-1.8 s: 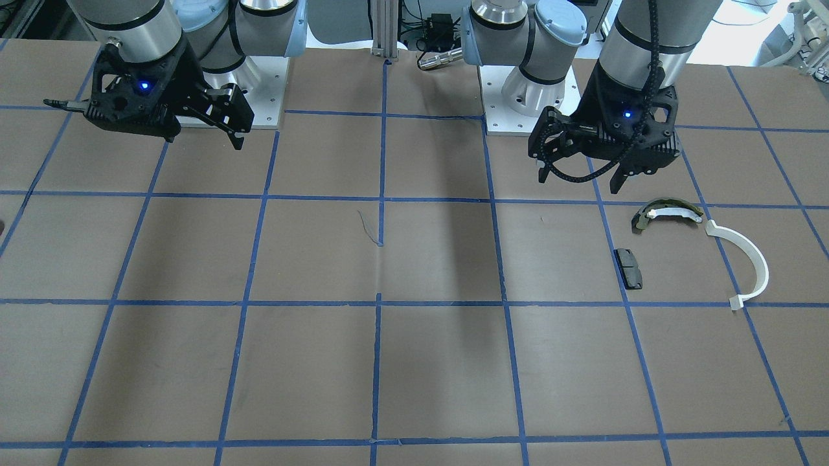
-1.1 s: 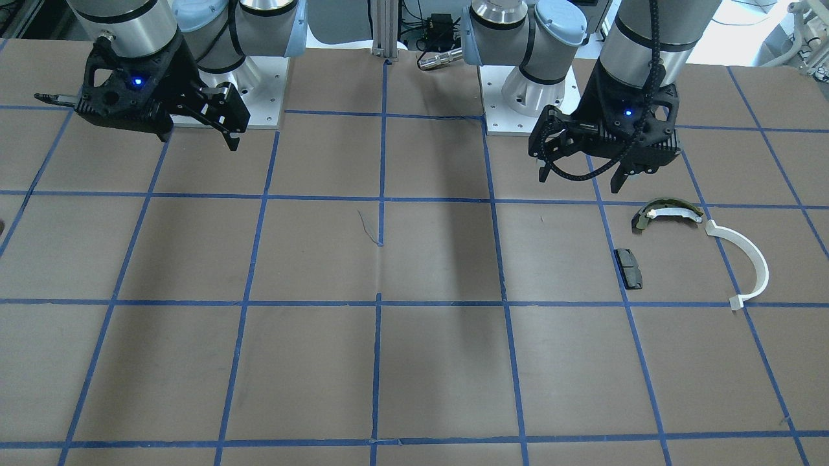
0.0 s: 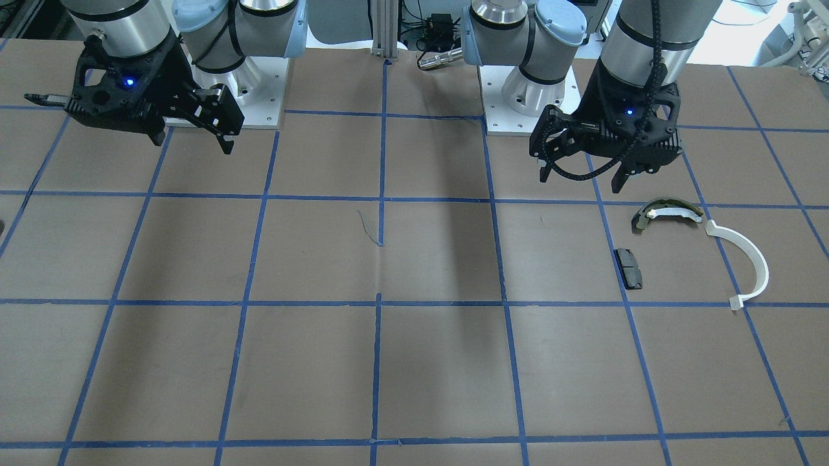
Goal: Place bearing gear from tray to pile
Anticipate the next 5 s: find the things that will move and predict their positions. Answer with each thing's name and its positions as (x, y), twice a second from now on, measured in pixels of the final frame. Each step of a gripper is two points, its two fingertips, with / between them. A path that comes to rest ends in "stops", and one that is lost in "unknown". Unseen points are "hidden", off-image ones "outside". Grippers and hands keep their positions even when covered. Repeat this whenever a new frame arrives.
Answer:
robot's right gripper: (224, 150)/(160, 142) (173, 152)/(106, 150) (87, 146)/(14, 151) outside outside outside outside outside outside outside outside

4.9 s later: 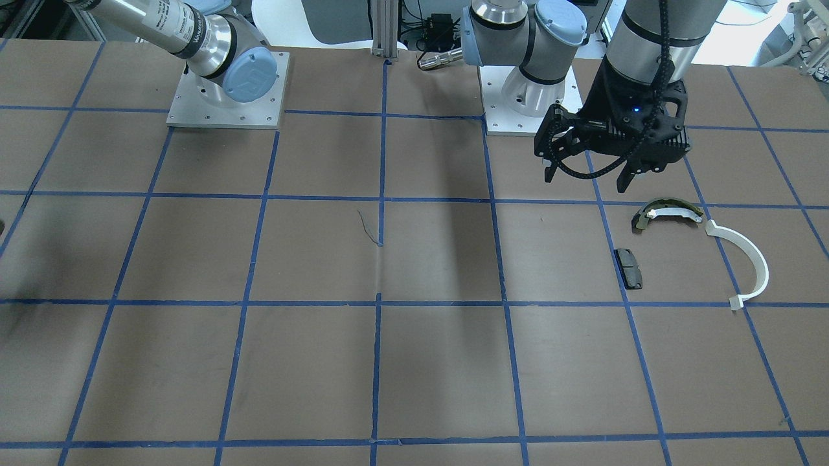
robot's left gripper: (616, 189)/(550, 179) (617, 188)/(551, 182) (613, 185)/(548, 184) (606, 181)/(543, 181) (605, 184)/(541, 183) (608, 192)/(544, 191) (606, 193)/(543, 193) (605, 193)/(542, 193) (605, 193)/(542, 193) (604, 194)/(541, 194) (590, 202)/(529, 202)
robot's right gripper: outside outside outside outside outside (125, 306)/(112, 316) (271, 289)/(258, 296) (359, 264)/(346, 267) (395, 259)/(383, 261) (402, 251)/(387, 253) (395, 256)/(349, 264)

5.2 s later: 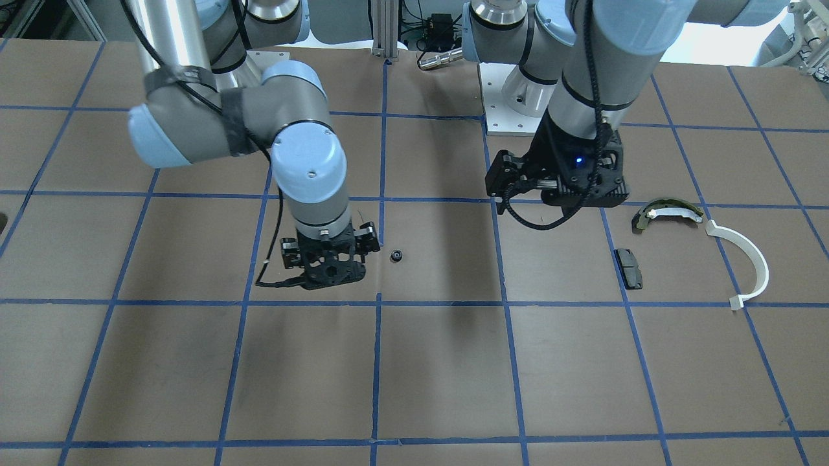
small black bearing gear: (396, 256) (396, 256) hidden hidden hidden hidden hidden hidden hidden (663, 268) (663, 268)
robot's left gripper: (562, 211)/(503, 210) (474, 236)/(423, 234) (426, 251)/(383, 250) (414, 255)/(378, 255) (402, 257)/(388, 257) (421, 265)/(406, 265) (530, 288)/(514, 290) (642, 272)/(627, 272) (676, 266)/(662, 264) (694, 265)/(657, 261) (688, 247)/(642, 244)
robot's right gripper: (359, 256)/(309, 266) (203, 240)/(144, 253) (70, 219)/(8, 237) outside outside outside outside outside outside outside outside

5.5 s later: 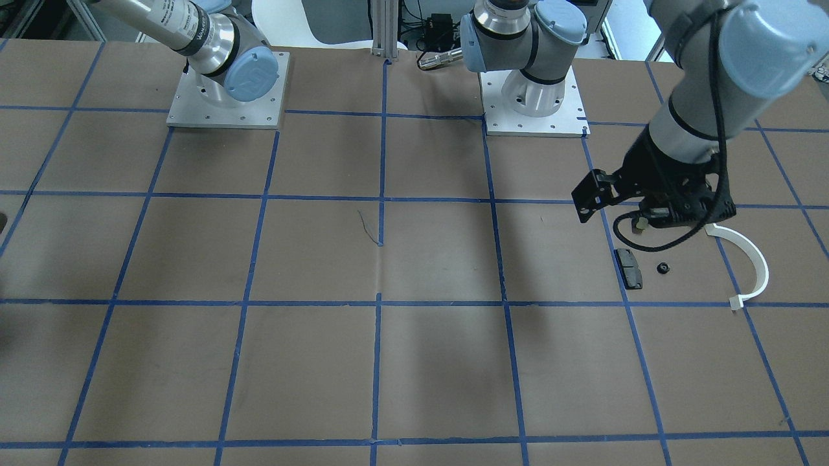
robot's left gripper: (641, 215)/(585, 220) (597, 188)/(534, 190) (598, 186)/(533, 187) (602, 184)/(537, 185) (602, 183)/(538, 185) (602, 183)/(538, 185) (600, 183)/(536, 184) (583, 191)/(521, 192) (490, 219)/(435, 218) (431, 247)/(385, 247) (409, 255)/(365, 256)
robot's right gripper: outside outside (105, 282)/(90, 288) (274, 266)/(260, 268) (358, 253)/(347, 254) (391, 256)/(379, 257) (400, 256)/(374, 257) (363, 259)/(314, 259) (238, 213)/(182, 209) (191, 169)/(130, 161) (197, 163)/(135, 155)

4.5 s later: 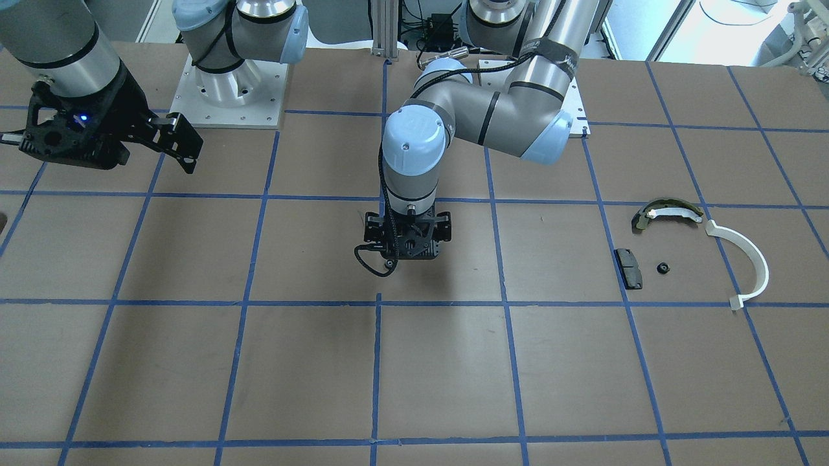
robot's left gripper: (431, 247)/(384, 247) (409, 255)/(365, 256) (401, 260)/(366, 260) (389, 262)/(378, 262) (390, 262)/(379, 262) (434, 250)/(422, 252) (554, 256)/(543, 259) (650, 256)/(639, 257) (691, 264)/(681, 264) (682, 258)/(671, 258) (696, 258)/(685, 258)
robot's right gripper: (191, 168)/(130, 160) (198, 163)/(136, 155) (212, 161)/(150, 155) (210, 153)/(147, 146) (211, 146)/(148, 139) stops

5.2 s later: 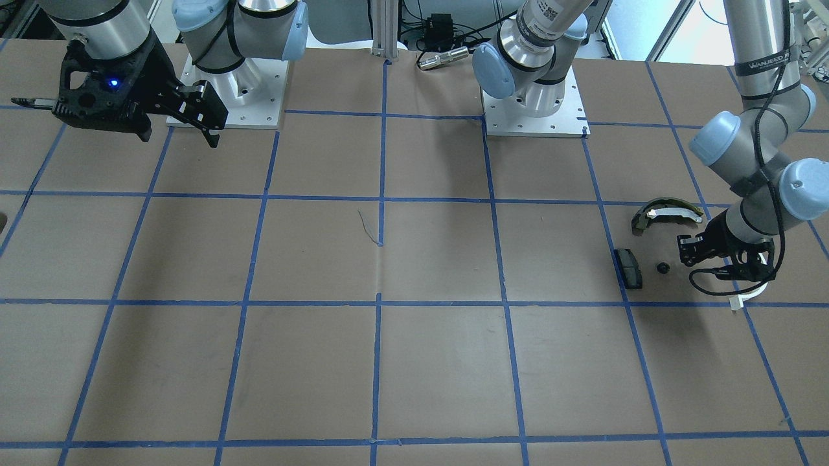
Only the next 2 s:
robot's left gripper: (693, 260)/(682, 260) (697, 264)/(671, 263) (710, 249)/(663, 248) (669, 197)/(614, 199) (605, 180)/(544, 178)

